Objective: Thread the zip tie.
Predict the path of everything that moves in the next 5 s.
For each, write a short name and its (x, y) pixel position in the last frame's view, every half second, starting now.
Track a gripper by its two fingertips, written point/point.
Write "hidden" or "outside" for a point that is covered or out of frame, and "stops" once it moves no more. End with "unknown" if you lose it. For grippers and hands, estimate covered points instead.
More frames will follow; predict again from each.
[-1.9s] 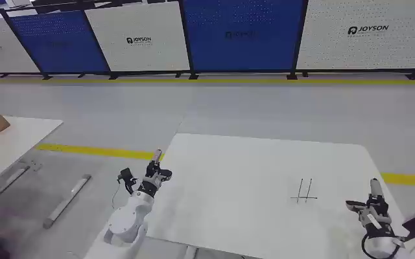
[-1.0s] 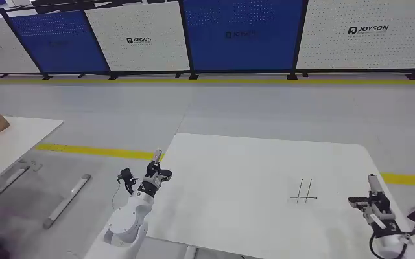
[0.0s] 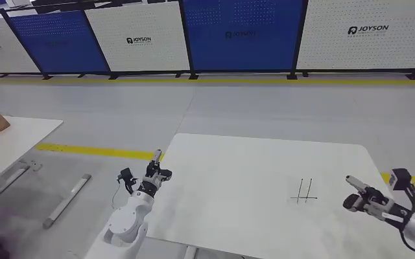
robot's right gripper: (347, 177)/(343, 200) (328, 182)/(335, 204) (331, 182)/(337, 197) (325, 181)/(333, 196) (313, 185)/(320, 199) (314, 189)/(322, 203) (310, 185)/(319, 201) (309, 186)/(318, 203) (308, 185)/(316, 201) (307, 188)/(314, 199) (308, 191)/(313, 200)

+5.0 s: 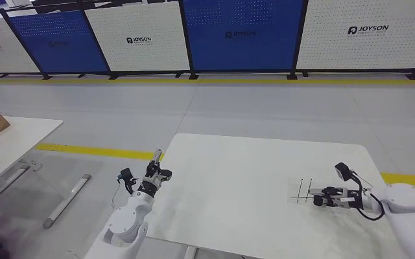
black zip tie: (304, 197) (303, 197) (303, 197) (309, 193) (304, 188) (293, 185) (282, 183) (268, 176) (255, 177) (248, 180) (247, 181)
robot's left gripper: (167, 169)/(158, 148) (167, 169)/(158, 148) (167, 169)/(158, 148) (167, 169)/(158, 148) (167, 169)/(158, 148) (191, 171)/(185, 151) (202, 177)/(201, 160) (228, 194)/(235, 179) (237, 197)/(243, 182) (244, 195)/(248, 178) (246, 185)/(246, 164)
robot's right gripper: (308, 191)/(313, 200) (309, 193)/(313, 200) (311, 196)/(312, 197) (317, 192)/(317, 192) (317, 185)/(317, 185) (302, 182)/(302, 183) (293, 182)/(293, 183) (272, 174)/(272, 174) (265, 178)/(265, 178) (260, 179)/(260, 179) (257, 181)/(257, 181)

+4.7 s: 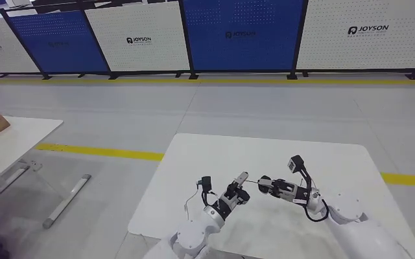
black zip tie: (247, 181) (247, 181) (247, 181) (247, 181) (248, 181) (248, 181) (248, 181) (245, 179) (241, 175) (236, 171) (229, 167)
robot's left gripper: (245, 191)/(246, 171) (246, 185)/(246, 164) (248, 185)/(248, 167) (250, 177)/(250, 176) (250, 182)/(252, 173) (252, 179)/(252, 179) (252, 178)/(252, 178) (249, 178)/(249, 178) (244, 174)/(244, 174) (240, 170)/(240, 170) (233, 166)/(233, 166)
robot's right gripper: (257, 181)/(257, 181) (257, 181)/(257, 181) (257, 181)/(257, 181) (257, 181)/(257, 181) (257, 181)/(257, 181) (257, 181)/(257, 181) (260, 182)/(260, 183) (280, 180)/(272, 194) stops

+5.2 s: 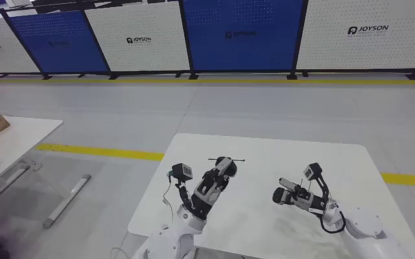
black zip tie: (227, 159) (231, 163) (235, 167) (238, 174) (242, 185) (242, 188) (246, 189) (242, 182) (239, 177) stops
robot's left gripper: (230, 156)/(230, 156) (235, 147)/(235, 147) (238, 165)/(238, 165) (242, 171)/(242, 171) (247, 184)/(247, 184) (247, 186)/(247, 186) (254, 190)/(254, 190) (245, 177)/(245, 177) (243, 174)/(243, 174) stops
robot's right gripper: (280, 180)/(272, 194) (280, 180)/(272, 194) (280, 180)/(272, 194) (280, 180)/(272, 194) (280, 180)/(272, 194) (280, 180)/(272, 194) (280, 180)/(272, 194) (280, 180)/(272, 194) (279, 180)/(272, 193) (293, 169)/(304, 189) (292, 170)/(307, 187)

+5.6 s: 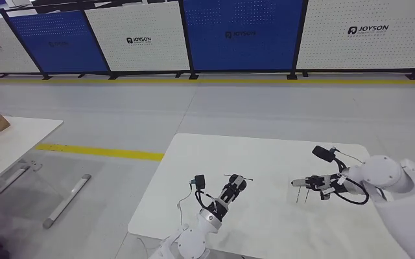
robot's right gripper: (291, 183)/(319, 193) (290, 181)/(319, 190) (287, 171)/(319, 183) (284, 174)/(314, 184) (285, 178)/(314, 187) (283, 174)/(313, 185) (289, 182)/(305, 188) (290, 185)/(304, 191) (289, 185)/(303, 191) stops

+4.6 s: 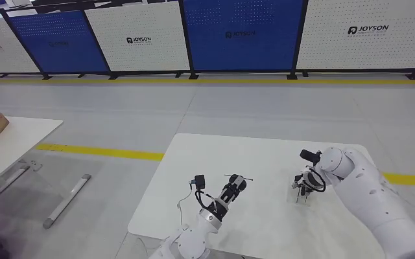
black zip tie: (300, 190) (300, 190) (300, 189) (303, 187) (310, 184) (311, 176) (296, 174) stops
robot's right gripper: (290, 186)/(301, 191) (291, 188)/(300, 191) (297, 189)/(297, 189) (297, 187)/(297, 187) (308, 181)/(308, 181) (307, 180)/(308, 180) (293, 171)/(293, 171) stops

